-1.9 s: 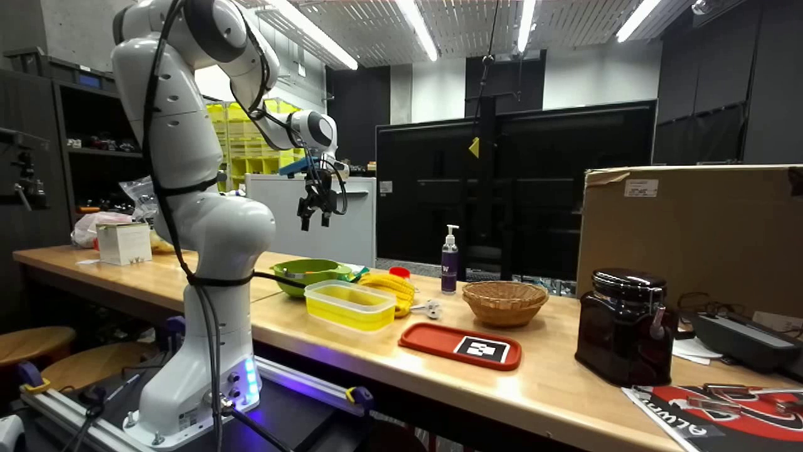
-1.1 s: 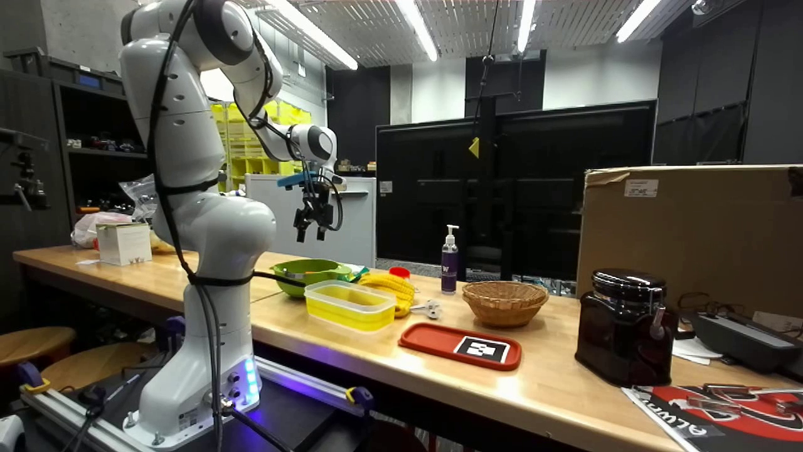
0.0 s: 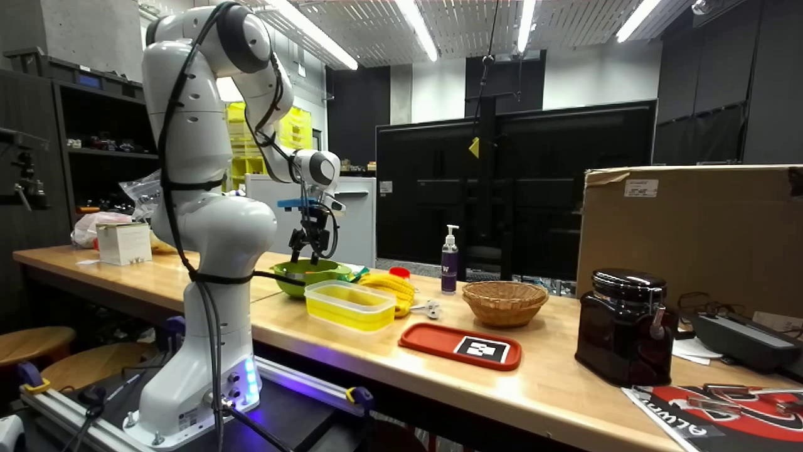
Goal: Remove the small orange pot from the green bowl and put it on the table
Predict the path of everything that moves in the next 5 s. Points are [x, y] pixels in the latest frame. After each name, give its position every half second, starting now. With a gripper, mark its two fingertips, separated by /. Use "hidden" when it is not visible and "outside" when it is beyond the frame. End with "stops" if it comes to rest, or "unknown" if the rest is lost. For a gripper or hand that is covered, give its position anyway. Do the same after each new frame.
small orange pot: hidden hidden hidden hidden hidden hidden hidden [319, 257] [321, 249] [322, 238] [320, 237]
gripper: [313, 264]/[295, 262] [314, 270]/[295, 268] [318, 277]/[297, 273] [320, 281]/[299, 277] [317, 284]/[302, 281] [316, 284]/[303, 281] [317, 281]/[303, 278] [321, 269]/[308, 267] [325, 252]/[312, 251] [327, 241]/[313, 241] [325, 240]/[312, 240]

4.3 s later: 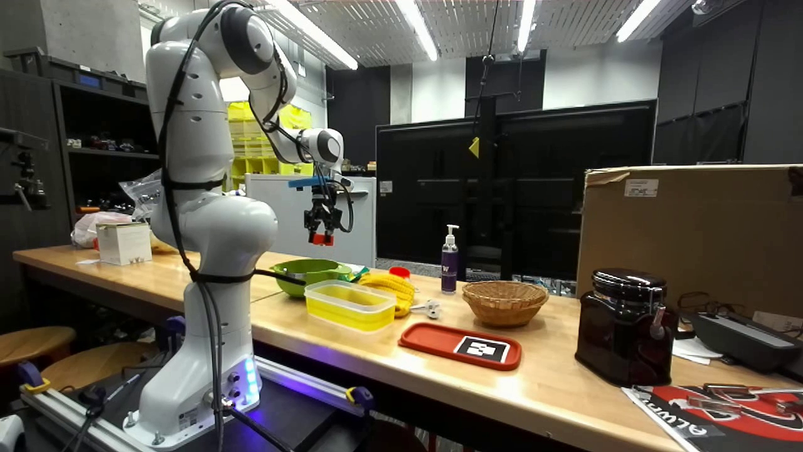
small orange pot: [322, 239] [320, 237] [317, 236] [300, 235] hidden hidden hidden [251, 277] [250, 282] stops
gripper: [327, 243]/[313, 243] [326, 240]/[313, 240] [322, 239]/[309, 239] [306, 239]/[292, 239] [276, 242]/[264, 241] [260, 252]/[249, 250] [257, 264]/[246, 262] [252, 278]/[241, 276] [248, 287]/[238, 285] stops

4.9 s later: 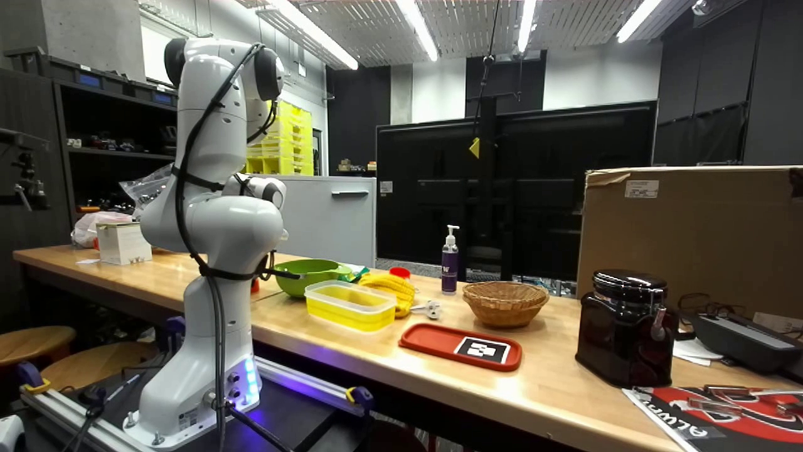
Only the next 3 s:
gripper: [250, 286]/[235, 283] [251, 282]/[237, 280] [258, 274]/[244, 272] [268, 261]/[254, 261] [272, 250]/[258, 250] [289, 236]/[271, 237] [313, 224]/[293, 225]

